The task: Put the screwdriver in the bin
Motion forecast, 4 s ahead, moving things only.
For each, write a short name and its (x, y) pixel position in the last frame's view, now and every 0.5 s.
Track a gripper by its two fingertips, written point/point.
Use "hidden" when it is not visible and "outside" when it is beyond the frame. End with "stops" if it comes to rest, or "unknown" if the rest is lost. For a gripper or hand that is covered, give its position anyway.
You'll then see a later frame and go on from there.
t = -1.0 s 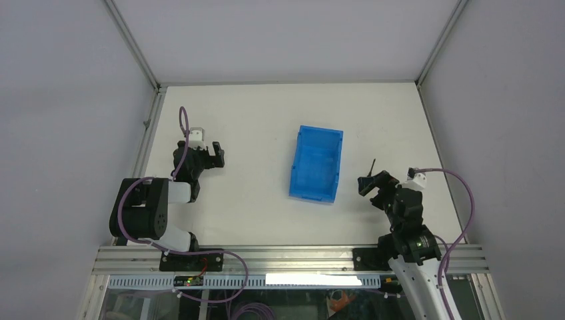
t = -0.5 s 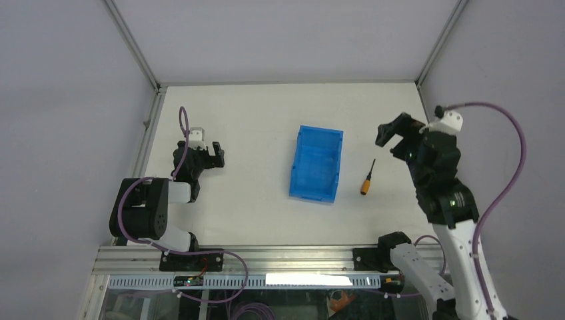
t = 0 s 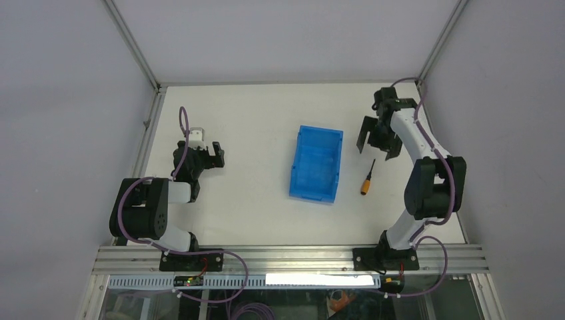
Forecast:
orange-handled screwdriver: (368, 178) (369, 174) (376, 156) (360, 139) (319, 146) (317, 157) (316, 168) stops
robot's right gripper: (362, 151)/(385, 158) (363, 182)/(368, 184) (375, 149)/(377, 150) (363, 144)/(366, 145) (310, 151)/(313, 151) (309, 176)/(312, 177) (308, 172)/(318, 172) (313, 143)/(340, 142) (350, 163)/(375, 167)

